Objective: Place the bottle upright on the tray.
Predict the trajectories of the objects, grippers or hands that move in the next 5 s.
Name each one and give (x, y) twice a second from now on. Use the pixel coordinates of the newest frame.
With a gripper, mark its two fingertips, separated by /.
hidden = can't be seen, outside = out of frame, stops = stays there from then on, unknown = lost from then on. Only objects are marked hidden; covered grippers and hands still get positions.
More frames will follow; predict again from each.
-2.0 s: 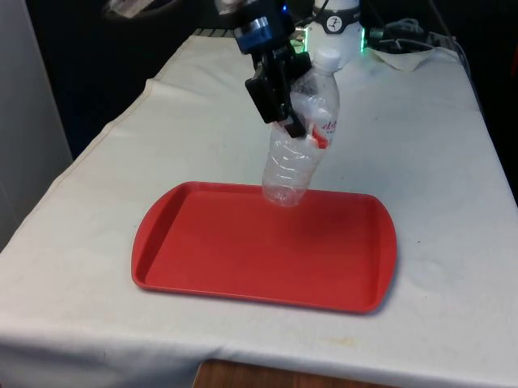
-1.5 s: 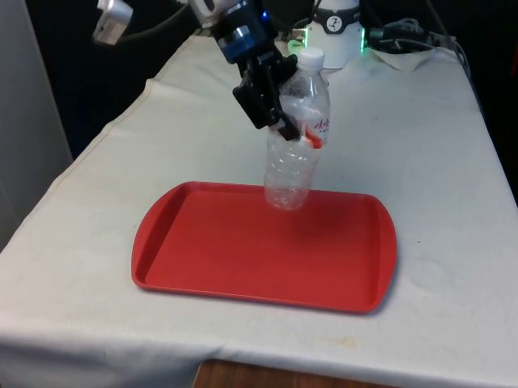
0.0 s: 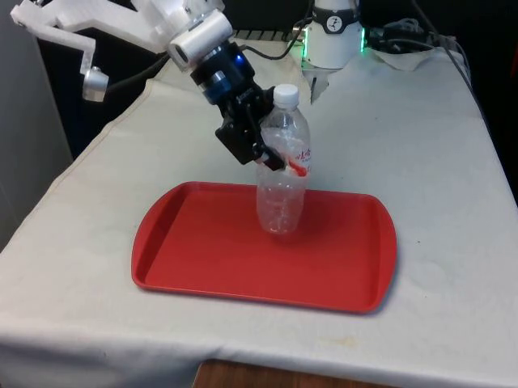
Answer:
clear plastic bottle: (283, 162) (279, 171) (271, 174) (267, 175) (268, 175) (268, 175) (269, 175) (270, 176) stops
black robot gripper: (278, 167)/(290, 141) (274, 174)/(286, 148) (266, 178)/(279, 152) (262, 179)/(275, 152) (263, 180)/(274, 153) (263, 180)/(274, 154) (264, 180)/(275, 154) (265, 182)/(276, 156) (263, 185)/(278, 154) (259, 188)/(281, 148) (254, 190)/(282, 143)

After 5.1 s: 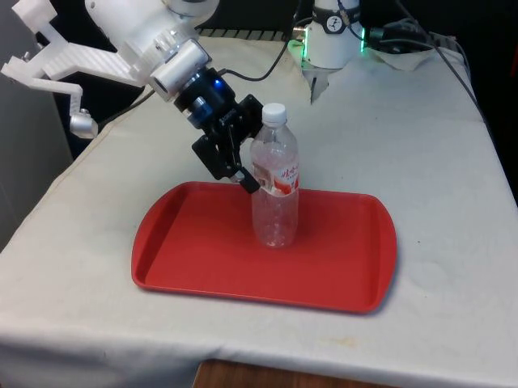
black robot gripper: (253, 190)/(282, 142) (253, 181)/(285, 134) (250, 170)/(280, 126) (247, 160)/(275, 118) (244, 149)/(270, 110) (243, 140)/(269, 104) (241, 131)/(268, 99) (245, 118)/(270, 87) (252, 103)/(272, 72) (256, 94)/(271, 63) (254, 91)/(266, 59)

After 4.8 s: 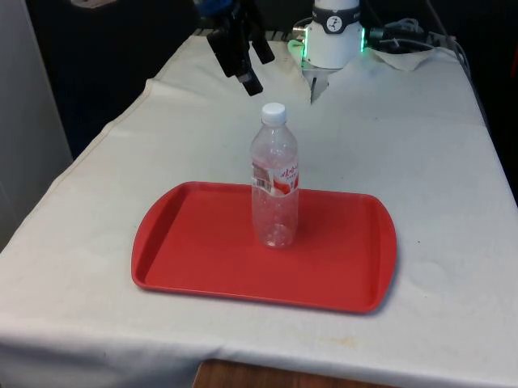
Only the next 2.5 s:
black robot gripper: (256, 92)/(269, 61) (253, 88)/(261, 56) (255, 71)/(261, 40) (259, 62)/(262, 30) (257, 57)/(259, 25) (257, 56)/(258, 23)

